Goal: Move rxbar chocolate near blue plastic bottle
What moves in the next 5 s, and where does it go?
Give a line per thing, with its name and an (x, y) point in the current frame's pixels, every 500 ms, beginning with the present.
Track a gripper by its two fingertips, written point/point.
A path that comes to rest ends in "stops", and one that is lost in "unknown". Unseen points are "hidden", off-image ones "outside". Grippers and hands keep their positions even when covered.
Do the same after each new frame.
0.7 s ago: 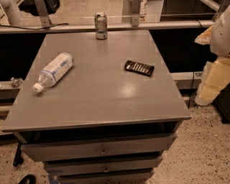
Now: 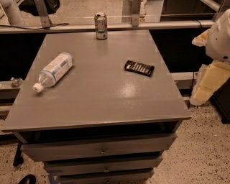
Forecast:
black rxbar chocolate bar: (139, 68) (139, 68) (139, 68) (139, 68) (139, 68) (139, 68) (139, 68) (139, 67) (138, 63) (135, 56) (129, 54)
robot gripper: (195, 103)/(193, 42) (180, 94)/(184, 42) (167, 88)/(174, 46) (154, 84)/(165, 51) (145, 79)/(158, 52) (140, 78)/(153, 56) (140, 74)/(146, 60) (141, 71)/(145, 62) (140, 67)/(143, 58) (138, 60)/(141, 51) (132, 57)/(134, 48)

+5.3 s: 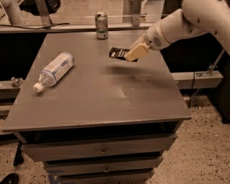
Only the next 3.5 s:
black rxbar chocolate bar: (124, 55) (104, 59) (83, 63) (81, 64) (79, 66) (78, 67) (79, 68) (80, 70)
robot gripper: (127, 58)/(129, 49) (107, 62)/(109, 53) (86, 67)/(89, 57) (83, 68)/(86, 58) (81, 69)/(84, 60) (80, 70)/(84, 57) (82, 72)/(90, 49) (85, 73)/(95, 40)

